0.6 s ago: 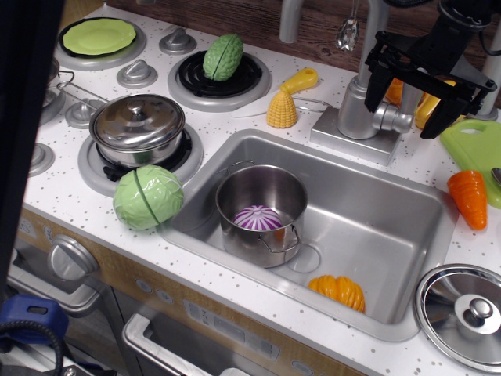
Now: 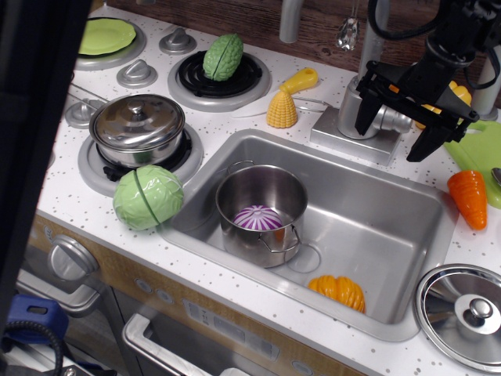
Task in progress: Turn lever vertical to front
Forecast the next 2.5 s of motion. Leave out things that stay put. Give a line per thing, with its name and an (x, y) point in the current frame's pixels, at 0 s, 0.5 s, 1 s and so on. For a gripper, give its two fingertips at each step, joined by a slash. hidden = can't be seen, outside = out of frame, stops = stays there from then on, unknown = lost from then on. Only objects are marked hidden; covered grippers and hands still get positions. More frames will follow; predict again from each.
black robot gripper: (361, 133)/(412, 161) (370, 110)/(420, 136) (378, 86)/(428, 112) (384, 81)/(430, 104) (388, 88)/(427, 106) (392, 96)/(424, 108)

